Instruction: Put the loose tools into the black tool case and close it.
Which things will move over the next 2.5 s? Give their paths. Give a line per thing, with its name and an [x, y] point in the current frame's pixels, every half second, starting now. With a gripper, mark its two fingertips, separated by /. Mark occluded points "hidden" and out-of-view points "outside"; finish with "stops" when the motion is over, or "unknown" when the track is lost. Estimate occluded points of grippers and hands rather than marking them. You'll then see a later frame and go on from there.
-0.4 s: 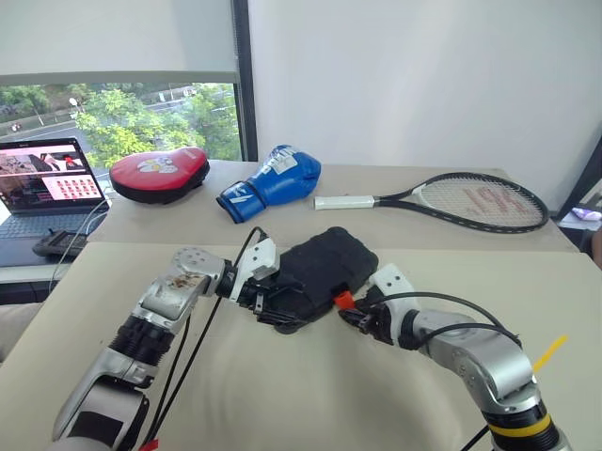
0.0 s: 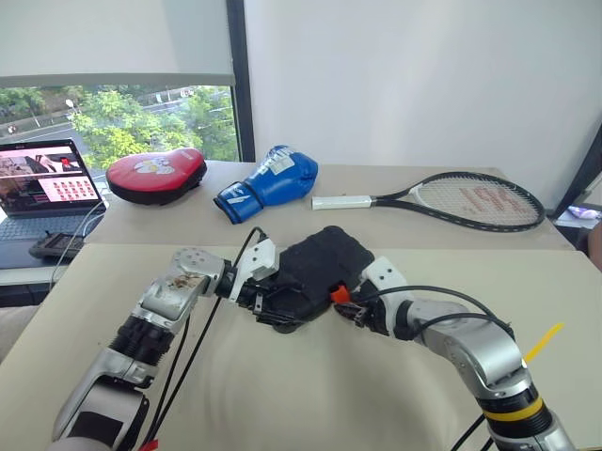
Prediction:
left gripper: [303, 286]/[305, 322] [304, 286]/[306, 322] [303, 285]/[305, 322] [301, 285]/[303, 321] [279, 280]/[290, 312] [240, 289]/[262, 317]
right gripper: [338, 303]/[334, 306] [346, 306]/[343, 310] [344, 305]/[340, 309] [338, 293]/[334, 297] [372, 288]/[359, 302] [443, 300]/[411, 330]

